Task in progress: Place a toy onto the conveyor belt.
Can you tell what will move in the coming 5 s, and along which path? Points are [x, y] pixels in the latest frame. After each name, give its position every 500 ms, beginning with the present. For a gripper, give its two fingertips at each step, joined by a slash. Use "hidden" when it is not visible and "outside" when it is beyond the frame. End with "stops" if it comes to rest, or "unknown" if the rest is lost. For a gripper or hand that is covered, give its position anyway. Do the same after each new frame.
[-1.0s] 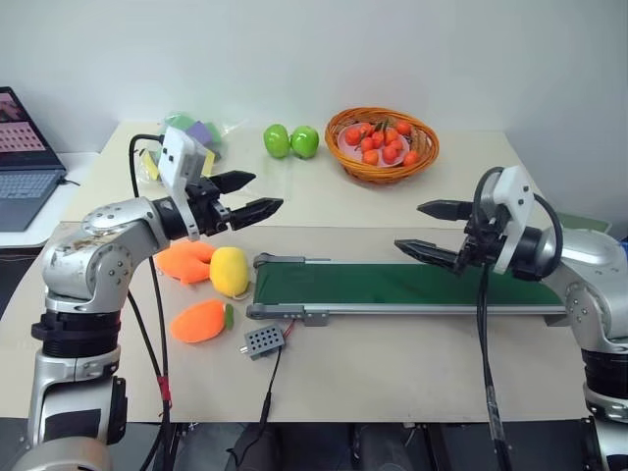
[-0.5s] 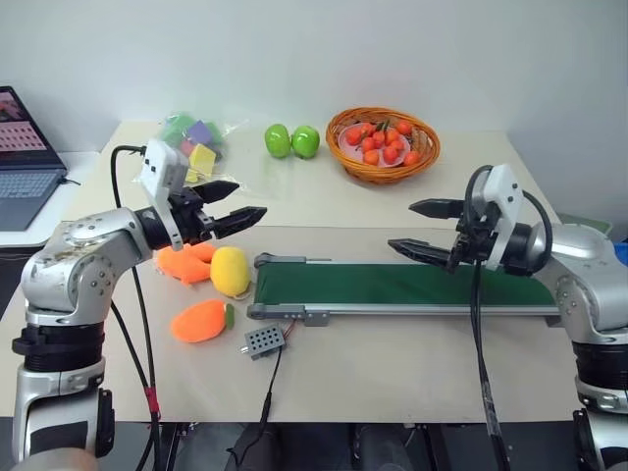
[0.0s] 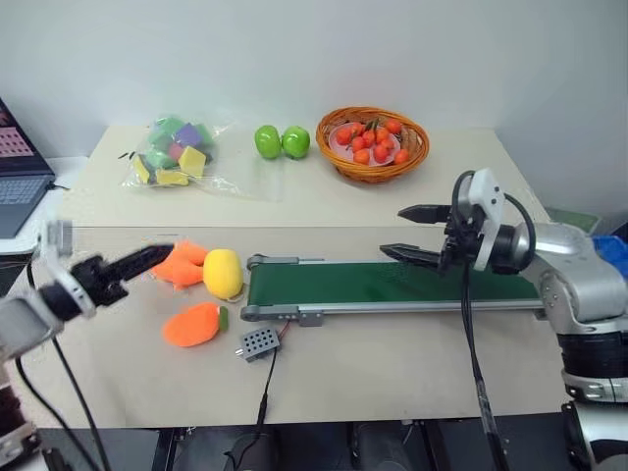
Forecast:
orange mango plush toy: [200, 322] [200, 322] [200, 322] [204, 318] [195, 294] [202, 211] [273, 214] [300, 265] [321, 269] [343, 273] [386, 275]
left gripper: [174, 245]/[169, 252] [150, 320]/[154, 346] [177, 314]/[179, 344] [194, 304]/[191, 334] [189, 288]/[184, 302] [196, 205]/[193, 215] [279, 214]/[271, 218] [305, 257]/[297, 267] [285, 241]/[288, 265] [264, 226]/[278, 263] [263, 220]/[281, 255]
right gripper: [397, 214]/[379, 247] [391, 218]/[375, 252] [395, 216]/[380, 251] [400, 214]/[383, 249] [403, 212]/[386, 248] [401, 213]/[385, 248] [402, 214]/[385, 248] [407, 214]/[388, 249] [413, 212]/[393, 248] [420, 211]/[399, 247] [435, 204]/[414, 240]

